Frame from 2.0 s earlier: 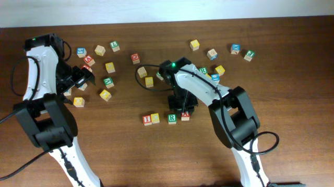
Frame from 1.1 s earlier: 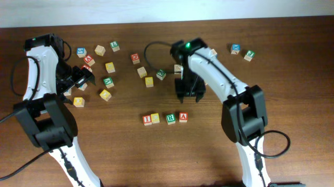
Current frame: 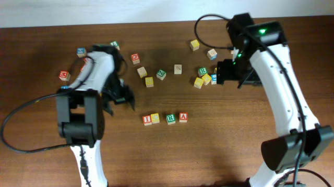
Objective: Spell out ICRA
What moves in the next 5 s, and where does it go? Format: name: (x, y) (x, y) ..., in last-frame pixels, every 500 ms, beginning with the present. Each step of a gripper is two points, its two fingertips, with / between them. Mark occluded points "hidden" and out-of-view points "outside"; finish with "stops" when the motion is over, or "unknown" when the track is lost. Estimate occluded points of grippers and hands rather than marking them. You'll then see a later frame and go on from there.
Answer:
red letter I block: (147, 121) (148, 120) (152, 119) (154, 118) (154, 118) (154, 118) (154, 118) (154, 118) (154, 118) (155, 117) (157, 116)
yellow letter C block: (155, 118) (156, 118) (160, 117) (162, 116) (162, 116) (162, 116) hidden (162, 116) (162, 116) (163, 116) (164, 115)
robot's left gripper: (113, 115)/(131, 110) (133, 128)/(133, 128) (148, 125)/(148, 125) (149, 123)/(149, 123) (134, 118)/(134, 118) (133, 118)/(133, 118) (132, 118)/(132, 118) (132, 122)/(132, 122) (146, 124)/(146, 124) (150, 120)/(150, 120) (150, 117)/(150, 117)
robot's right gripper: (222, 83)/(249, 84) (211, 107)/(213, 107) (193, 114)/(195, 114) (188, 119)/(190, 119) (177, 131)/(178, 131) (169, 129)/(170, 128) (167, 125)/(168, 125) (177, 118)/(179, 118) (192, 117)/(194, 118) (186, 116)/(188, 116) (186, 119)/(186, 119)

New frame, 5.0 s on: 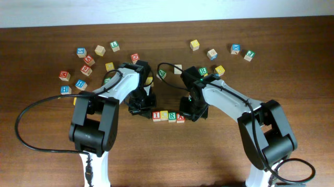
robot's left gripper: (150, 117)/(150, 117) (151, 116)/(151, 116) (134, 115)/(134, 115) (121, 115)/(123, 115) (121, 116)/(123, 115) (121, 116)/(123, 115) (120, 116)/(123, 115) (126, 120)/(127, 120) (144, 118)/(146, 118) (147, 119)/(149, 118) (149, 120)/(150, 120)
robot's right gripper: (186, 119)/(186, 119) (186, 119)/(186, 119) (198, 121)/(198, 121) (179, 131)/(179, 131) (177, 128)/(177, 128) (176, 126)/(176, 126) (176, 124)/(176, 124) (197, 115)/(197, 115) (192, 112)/(192, 112) (186, 112)/(186, 112) (184, 112)/(184, 112)

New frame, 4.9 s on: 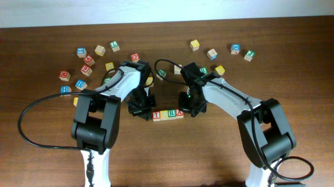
robot's left gripper: (149, 120)/(151, 119) (147, 119)/(148, 119) (142, 121)/(149, 119) (135, 121)/(141, 120) (106, 97)/(134, 89) (103, 120)/(132, 113) (97, 127)/(126, 118) stops
robot's right gripper: (184, 112)/(185, 112) (182, 114)/(183, 114) (183, 113)/(186, 113) (190, 111)/(193, 111) (213, 111)/(243, 113) (246, 146)/(279, 147) (246, 147)/(279, 147) (247, 146)/(280, 146) (251, 125)/(284, 123) (237, 113)/(267, 108) (231, 114)/(258, 109)

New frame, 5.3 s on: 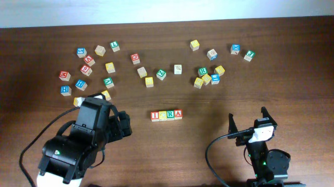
robot's left gripper: (97, 127)/(126, 119) (97, 127)/(126, 119) (97, 127)/(126, 119) (97, 127)/(126, 119) (97, 127)/(126, 119) (92, 129)/(122, 120) (83, 119)/(113, 122) (79, 119)/(109, 120) (81, 120)/(110, 117) (75, 122)/(104, 117) (77, 121)/(105, 117)

